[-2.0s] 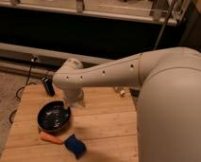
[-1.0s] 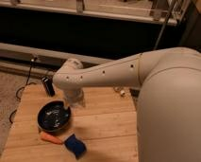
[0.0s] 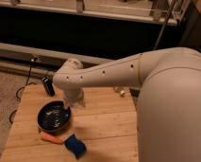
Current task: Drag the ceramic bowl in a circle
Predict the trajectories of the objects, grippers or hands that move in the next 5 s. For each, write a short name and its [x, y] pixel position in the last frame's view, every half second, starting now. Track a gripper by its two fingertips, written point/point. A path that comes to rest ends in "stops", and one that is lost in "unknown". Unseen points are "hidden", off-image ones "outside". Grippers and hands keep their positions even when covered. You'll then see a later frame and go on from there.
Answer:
black ceramic bowl: [54, 117] [54, 117] [52, 117] [50, 117] [42, 120] [33, 128] [38, 134] [48, 130] [56, 122] [58, 115] [41, 118]
orange carrot: [50, 138] [50, 138] [50, 138] [50, 138] [50, 137] [49, 137] [57, 141] [63, 144] [65, 146] [67, 147] [67, 147]
blue sponge: [75, 146] [75, 146] [75, 146] [75, 146] [75, 146] [75, 146] [75, 146] [78, 147] [81, 148] [84, 149] [84, 149]
robot's right gripper: [65, 107]/[85, 105] [63, 103]/[81, 102] [61, 112]/[77, 109] [63, 113]/[68, 112] [57, 110]/[62, 109] [43, 121]/[48, 118] [51, 129]/[56, 126] [67, 131]/[72, 128] [78, 119]/[83, 117] [72, 112]/[76, 111] [55, 110]/[59, 108]

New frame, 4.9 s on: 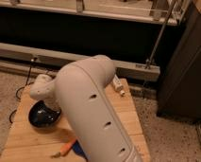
black ceramic bowl: [45, 114] [26, 130] [37, 137] [47, 143] [62, 126] [57, 113] [37, 115] [32, 131] [36, 141] [54, 136] [63, 120]
orange carrot: [67, 147] [67, 147] [68, 147] [69, 146] [71, 147] [71, 146] stops
blue sponge: [84, 149] hidden hidden [84, 149] [86, 149] [86, 149] hidden hidden [86, 149] [87, 150] [89, 150]
robot's right gripper: [59, 109]/[63, 107] [40, 122]/[44, 118] [40, 135]/[45, 130] [60, 133]/[64, 129] [74, 119]/[78, 117] [69, 109]/[73, 106] [50, 108]/[54, 105] [38, 120]/[42, 116] [46, 131]/[50, 127] [67, 130]/[72, 126] [79, 114]/[83, 112]

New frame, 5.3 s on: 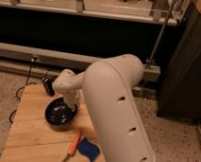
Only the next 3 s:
black ceramic bowl: [61, 113] [43, 119] [31, 133] [38, 142] [57, 130] [60, 117] [49, 113]
robot's right gripper: [73, 108]/[78, 106] [55, 109]/[60, 107] [39, 123]/[44, 119] [50, 134]/[54, 130] [71, 125]/[75, 122] [76, 109]/[80, 107] [58, 107]/[63, 104]

